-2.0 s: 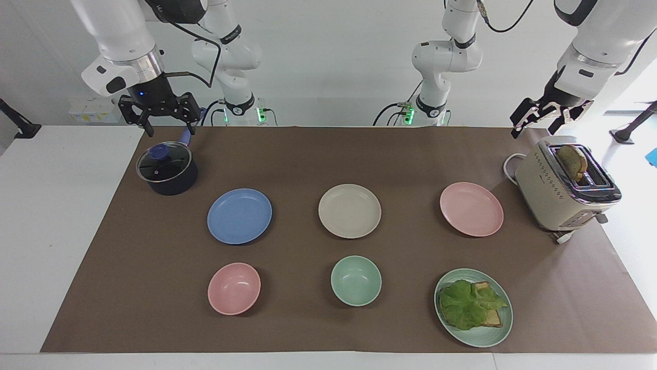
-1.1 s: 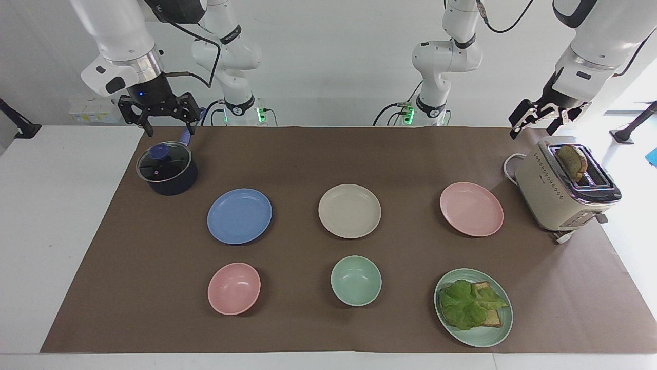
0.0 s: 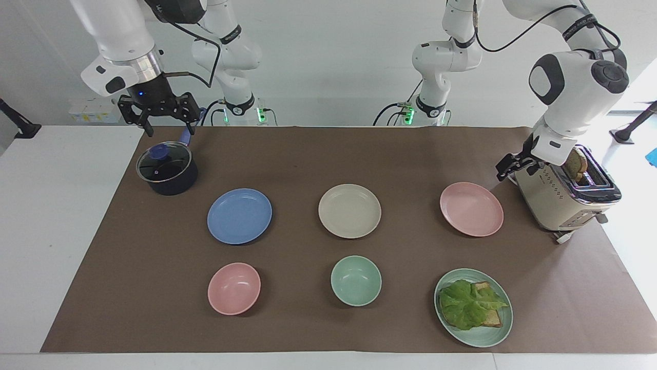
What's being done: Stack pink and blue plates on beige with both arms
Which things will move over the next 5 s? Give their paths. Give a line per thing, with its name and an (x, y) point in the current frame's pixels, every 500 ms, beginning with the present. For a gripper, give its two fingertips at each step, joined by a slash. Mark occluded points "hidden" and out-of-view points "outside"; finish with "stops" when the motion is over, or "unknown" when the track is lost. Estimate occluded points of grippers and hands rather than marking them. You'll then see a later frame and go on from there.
pink plate: (471, 209) (471, 209) (471, 209) (471, 209) (469, 208) (465, 203) (408, 191) (365, 197) (356, 202) (350, 209) (350, 209)
robot's left gripper: (500, 182)/(526, 176) (493, 194)/(516, 187) (488, 196)/(510, 187) (490, 196)/(501, 190) (495, 194)/(495, 193) (491, 181)/(492, 180) (438, 173)/(439, 172) (393, 184)/(394, 184) (380, 192)/(391, 188) (408, 200)/(431, 192) (484, 181)/(515, 177)

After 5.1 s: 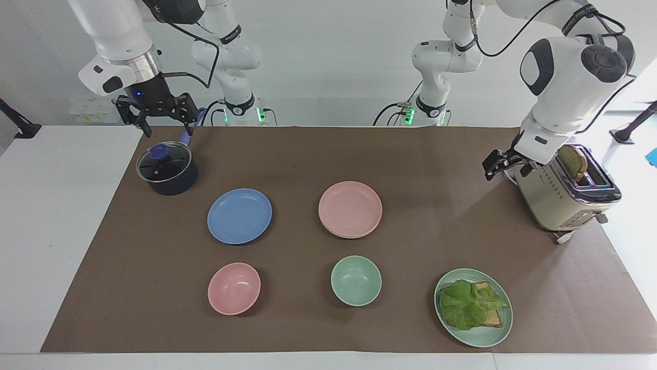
blue plate: (239, 216) (239, 216) (239, 216) (239, 216) (239, 216) (239, 216) (244, 219) (247, 221) (250, 219) (291, 208) (342, 200)
robot's left gripper: (491, 177)/(523, 172) (507, 159)/(541, 157) stops
robot's right gripper: (151, 134)/(189, 133) (154, 151)/(192, 150) (175, 193)/(208, 191) (194, 224)/(222, 220) (202, 228)/(222, 224) (209, 225)/(217, 224) (214, 224)/(216, 223) (216, 225)/(217, 224) (226, 218)/(227, 218) (271, 208)/(273, 208) (312, 205)/(314, 205)

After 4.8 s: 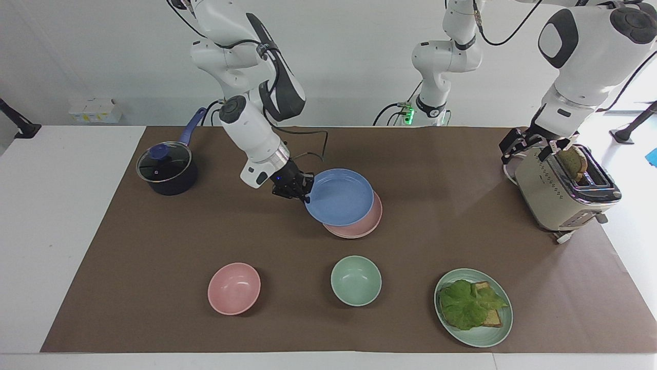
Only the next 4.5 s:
blue plate: (339, 197) (347, 204) stops
robot's right gripper: (305, 202)/(306, 202) (315, 209)/(317, 209) (316, 210)/(318, 210) (316, 211)/(327, 209) (305, 213)/(332, 207) (239, 206)/(271, 202) (180, 185)/(216, 185) (145, 159)/(184, 160) (145, 143)/(184, 144) (151, 134)/(191, 134)

